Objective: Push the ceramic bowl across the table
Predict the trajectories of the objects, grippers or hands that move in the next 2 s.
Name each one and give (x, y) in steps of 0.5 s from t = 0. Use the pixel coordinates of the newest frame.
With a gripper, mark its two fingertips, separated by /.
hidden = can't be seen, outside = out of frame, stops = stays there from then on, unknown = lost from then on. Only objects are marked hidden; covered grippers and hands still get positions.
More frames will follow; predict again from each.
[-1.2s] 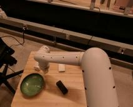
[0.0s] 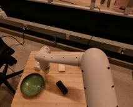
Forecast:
green ceramic bowl: (32, 85) (32, 85) (32, 85) (30, 87) (27, 89)
robot's right gripper: (46, 74)/(46, 74) (45, 76)/(45, 75) (44, 77)/(44, 77) (43, 80)/(42, 79) (40, 82)/(39, 82)

